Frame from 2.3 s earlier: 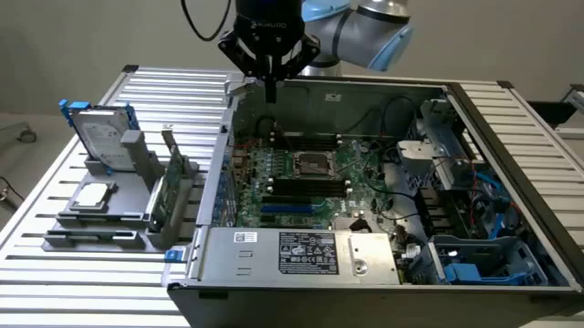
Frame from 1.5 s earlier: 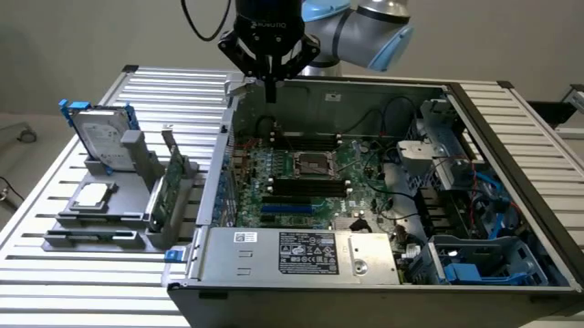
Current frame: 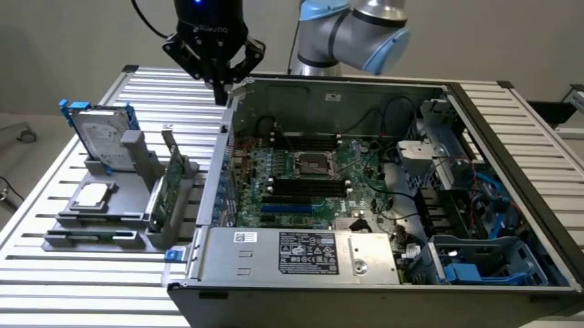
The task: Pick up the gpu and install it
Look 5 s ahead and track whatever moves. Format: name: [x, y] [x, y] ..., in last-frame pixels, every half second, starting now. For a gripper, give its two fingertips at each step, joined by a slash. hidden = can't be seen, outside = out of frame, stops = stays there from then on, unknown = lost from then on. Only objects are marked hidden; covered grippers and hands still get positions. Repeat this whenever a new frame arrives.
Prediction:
gripper: [221, 102]/[221, 102] [206, 104]/[205, 104] [190, 106]/[190, 106] [176, 108]/[175, 108] [162, 111]/[162, 111] [158, 112]/[157, 112] [156, 113]/[155, 113] stops

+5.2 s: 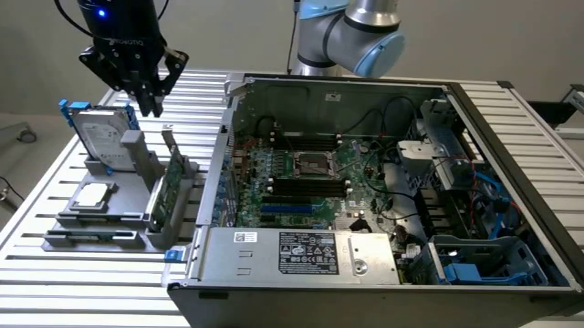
gripper: [157, 114]/[150, 114] [160, 116]/[142, 115] [158, 122]/[140, 121] [157, 129]/[139, 128] [157, 136]/[138, 135] [157, 142]/[139, 141] [157, 148]/[139, 147] [157, 154]/[140, 153] [158, 159]/[140, 159] [159, 163]/[142, 163] [161, 167]/[143, 167]

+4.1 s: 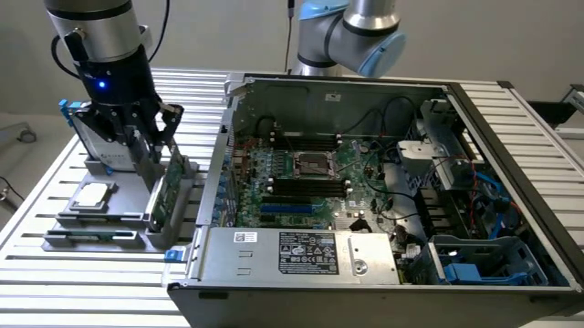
gripper: [158, 160]/[140, 160] [159, 164]/[142, 164] [161, 168]/[144, 168] [162, 172]/[146, 172] [164, 176]/[147, 175] [166, 179]/[149, 179] [167, 181]/[151, 181] [169, 184]/[152, 184] stops

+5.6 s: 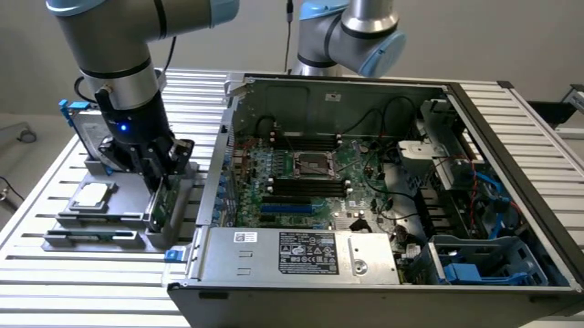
green graphics card: [166, 190] [166, 190] [166, 190] [166, 190] [166, 190] [164, 189] [160, 183] [155, 176] [154, 168] [157, 159] [165, 149]
gripper: [171, 186]/[155, 186] [171, 185]/[155, 185] [168, 185]/[157, 185] [167, 185]/[158, 185] [167, 185]/[158, 185] [166, 182]/[156, 181] [162, 173]/[152, 173] [159, 163]/[148, 163] [156, 153]/[145, 153] [161, 142]/[150, 142] [168, 130]/[157, 130]

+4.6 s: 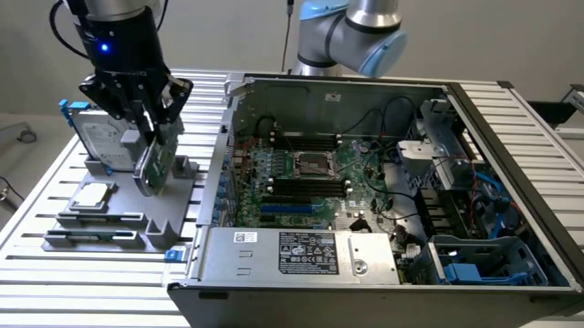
green graphics card: [158, 157] [167, 147] [175, 137] [185, 128] [196, 120] [210, 119] [227, 122] [245, 126] [264, 129] [279, 132] [293, 134]
gripper: [163, 140]/[151, 139] [170, 128]/[158, 127] [179, 114]/[167, 114] [192, 101]/[179, 100] [204, 96]/[191, 95] [219, 97]/[206, 96] [236, 100]/[224, 99] [255, 104]/[242, 103] [272, 110]/[260, 109] [289, 115]/[277, 114] [301, 117]/[289, 116]

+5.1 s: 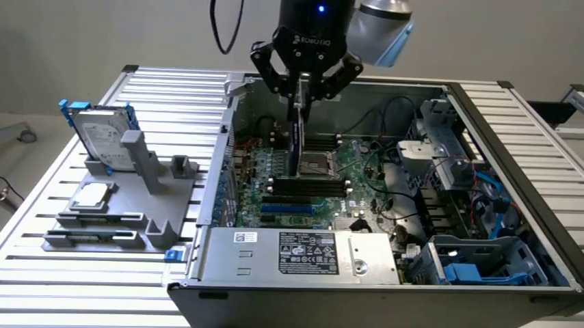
green graphics card: [296, 135] [306, 136] [313, 138] [316, 139] [316, 139] [316, 139] stops
gripper: [302, 117]/[290, 116] [312, 119]/[301, 118] [321, 122]/[310, 121] stops

